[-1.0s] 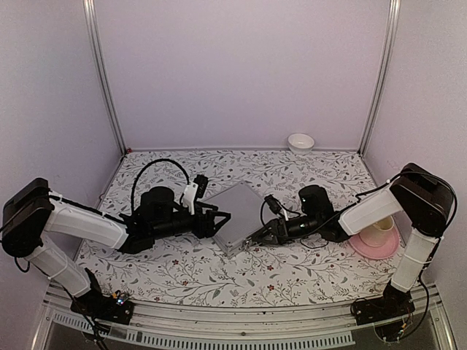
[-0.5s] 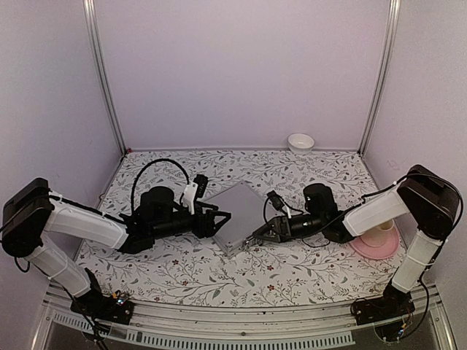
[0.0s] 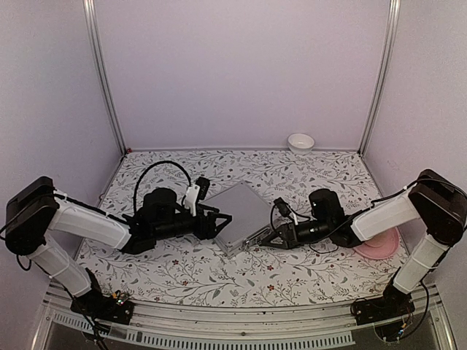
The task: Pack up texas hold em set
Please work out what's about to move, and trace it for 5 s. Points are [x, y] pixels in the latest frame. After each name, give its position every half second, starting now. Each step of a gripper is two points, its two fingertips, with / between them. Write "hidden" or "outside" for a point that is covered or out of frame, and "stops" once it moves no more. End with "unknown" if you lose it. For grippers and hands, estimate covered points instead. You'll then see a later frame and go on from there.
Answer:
silver aluminum poker case: [236, 217] [236, 217] [236, 217] [236, 217] [236, 216] [235, 215] [235, 215] [235, 215] [235, 215] [233, 213] [229, 210]
robot's left gripper: [218, 211]/[230, 218] [225, 206]/[238, 212] [224, 210]/[237, 215] [223, 214]/[236, 219] [222, 217]/[235, 222] [222, 220]/[235, 224] [222, 220]/[234, 225] [222, 220]/[234, 225] [222, 220]/[234, 225] [221, 221]/[233, 225] [221, 223]/[230, 227]
robot's right gripper: [262, 243]/[266, 244] [261, 245]/[264, 245] [261, 245]/[263, 245] [260, 248]/[262, 248] [258, 245]/[260, 246] [255, 242]/[258, 243] [260, 240]/[266, 241] [260, 244]/[261, 244] [256, 244]/[256, 244] [252, 243]/[253, 243] [247, 240]/[247, 240]

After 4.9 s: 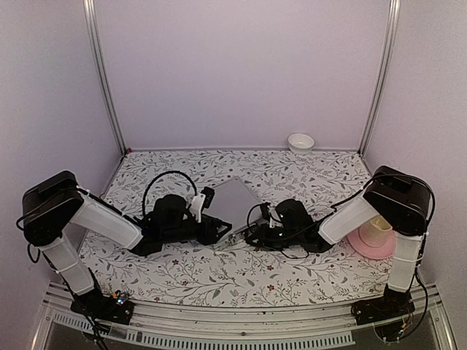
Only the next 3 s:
robot's left gripper: [221, 223]/[230, 227] [221, 226]/[229, 229] [217, 231]/[226, 234] [211, 223]/[222, 227] [211, 221]/[223, 226] [198, 211]/[212, 213] [118, 185]/[134, 177]
robot's right gripper: [247, 240]/[248, 240] [243, 235]/[244, 236] [245, 231]/[246, 231] [265, 226]/[271, 230] [258, 206]/[271, 209] [241, 211]/[254, 210] [297, 171]/[315, 176]

